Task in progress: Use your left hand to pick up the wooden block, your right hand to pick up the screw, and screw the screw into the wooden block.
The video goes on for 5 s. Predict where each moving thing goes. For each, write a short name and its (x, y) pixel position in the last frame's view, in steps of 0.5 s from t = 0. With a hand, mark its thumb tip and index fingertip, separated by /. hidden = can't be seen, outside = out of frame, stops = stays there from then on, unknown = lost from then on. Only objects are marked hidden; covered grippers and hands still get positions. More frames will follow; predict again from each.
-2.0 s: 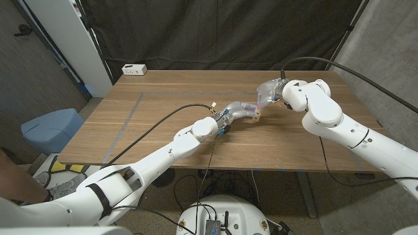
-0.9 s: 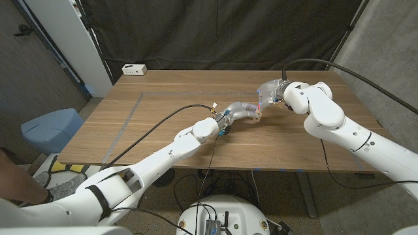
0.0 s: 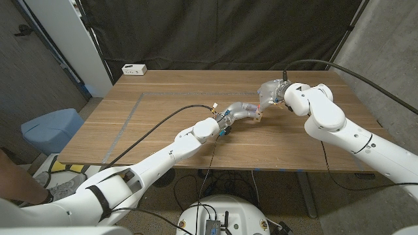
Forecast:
wooden block with holes: (258, 116) (258, 116) (257, 115) (257, 114) (257, 114) (256, 113) (255, 110) (253, 107) (251, 102) stops
red screw: (259, 108) (259, 108) (259, 108) (259, 108) (259, 107) (258, 106) (257, 103) (255, 100) (253, 96) stops
left robot hand: (255, 116)/(258, 109) (255, 115)/(258, 109) (255, 115)/(258, 108) (255, 114)/(257, 108) (255, 114)/(257, 107) (254, 113)/(256, 106) (253, 111)/(255, 104) (251, 108)/(253, 101) (250, 104)/(251, 97) stops
right robot hand: (261, 110)/(259, 106) (262, 108)/(258, 107) (263, 107)/(257, 106) (264, 106)/(255, 104) (264, 104)/(253, 103) (264, 101)/(253, 100) (266, 97)/(255, 95) (268, 92)/(257, 89) (267, 89)/(259, 85) (266, 87)/(259, 83) (265, 86)/(260, 81)

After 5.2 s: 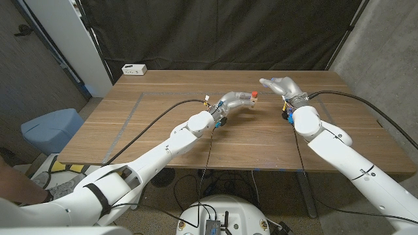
right robot hand: (265, 86)/(260, 80) (266, 88)/(260, 81) (267, 92)/(260, 83) (267, 95)/(261, 85) (265, 96)/(260, 85) (264, 98)/(259, 87) (262, 100)/(257, 89) (262, 101)/(255, 91) stops

